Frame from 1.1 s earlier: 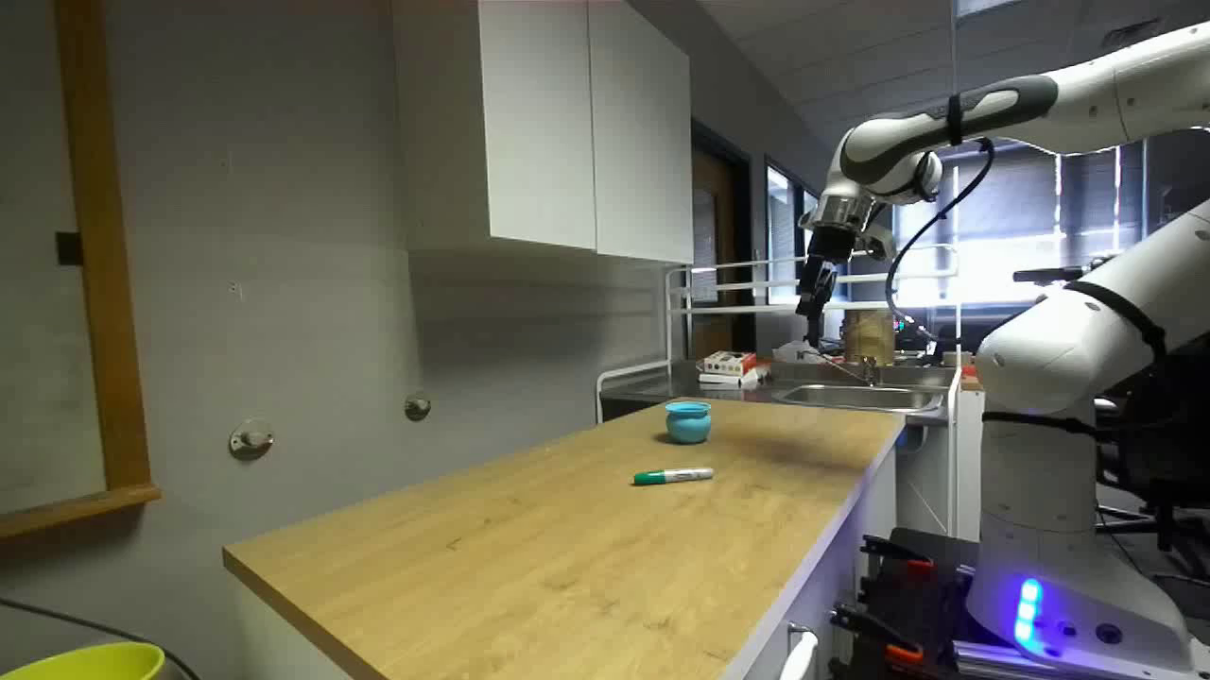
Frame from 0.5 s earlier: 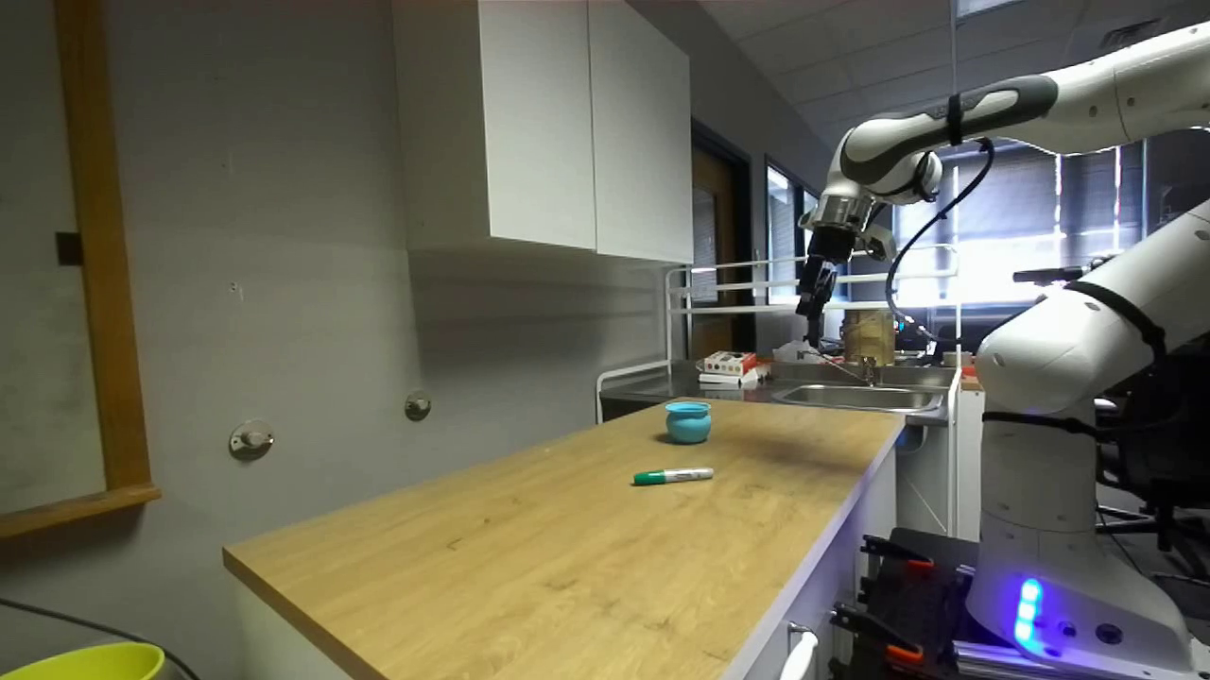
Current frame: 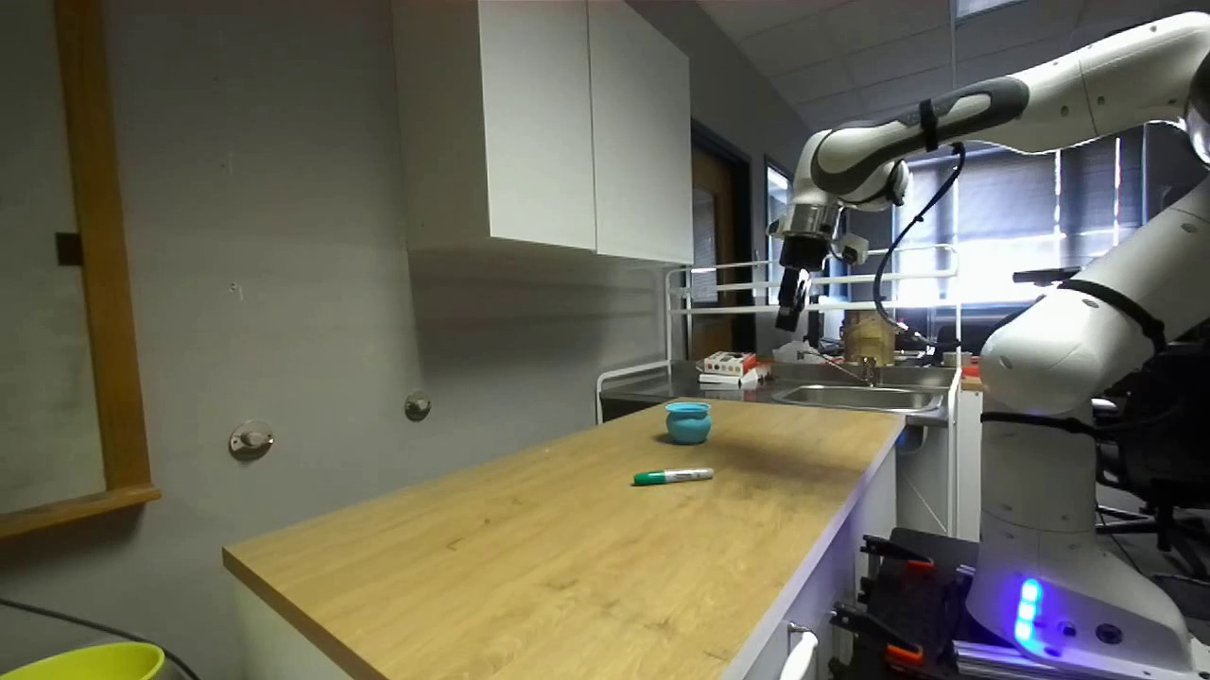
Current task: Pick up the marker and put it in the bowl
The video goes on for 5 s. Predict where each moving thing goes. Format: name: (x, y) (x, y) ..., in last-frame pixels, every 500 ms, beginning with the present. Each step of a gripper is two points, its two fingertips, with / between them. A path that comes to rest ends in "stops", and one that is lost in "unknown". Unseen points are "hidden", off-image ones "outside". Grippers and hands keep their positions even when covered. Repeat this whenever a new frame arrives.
green-capped marker: (673, 476) (673, 476) (673, 476) (673, 476) (673, 476) (673, 475) (675, 467) (675, 438) (670, 373) (670, 364) (671, 363)
gripper: (790, 331)/(783, 329) (724, 357)/(725, 365) (682, 405)/(687, 418) (660, 441)/(664, 454) (653, 456)/(657, 467) (663, 465)/(668, 475) (667, 467)/(669, 470) (669, 442)/(670, 445) (666, 372)/(665, 374) (664, 346)/(660, 349) (668, 359)/(663, 362)

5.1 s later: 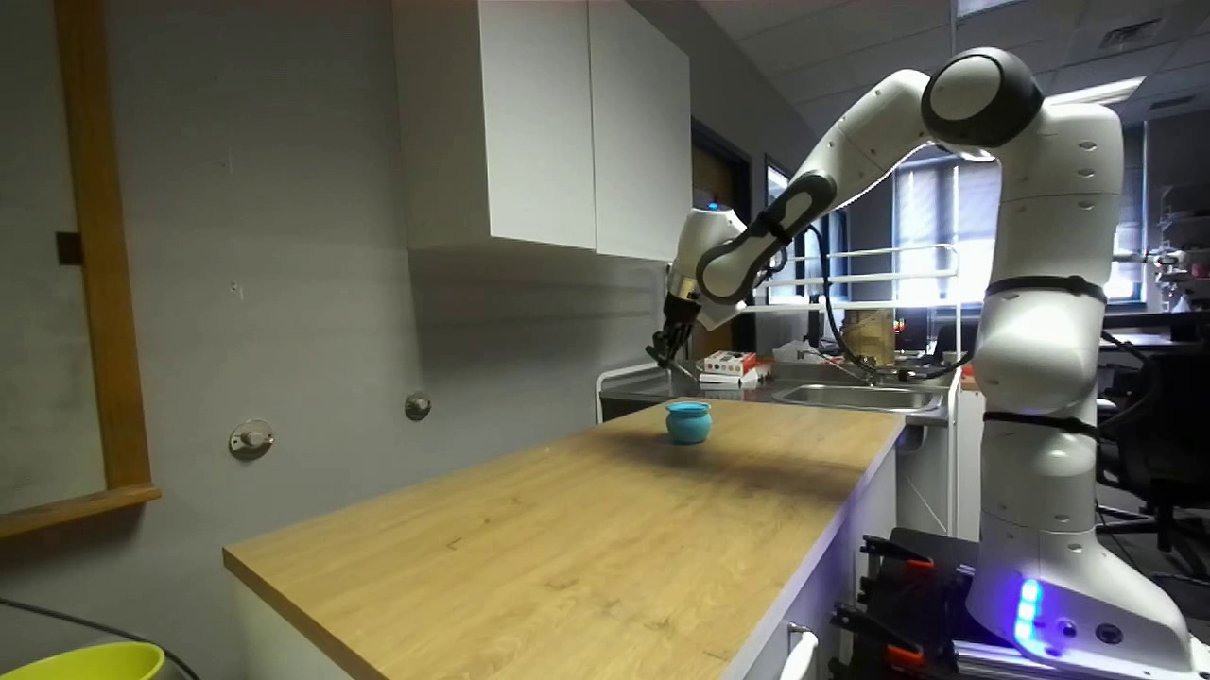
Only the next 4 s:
green-capped marker: (671, 363) (669, 376) (669, 382) (675, 390) (675, 393) (677, 397) (679, 409) stops
gripper: (668, 362)/(663, 364) (664, 377)/(659, 381) (664, 375)/(659, 378) (669, 382)/(663, 386) (670, 383)/(663, 387) (673, 389)/(667, 393) (683, 389)/(663, 399) (691, 389)/(661, 404) (695, 374)/(668, 390)

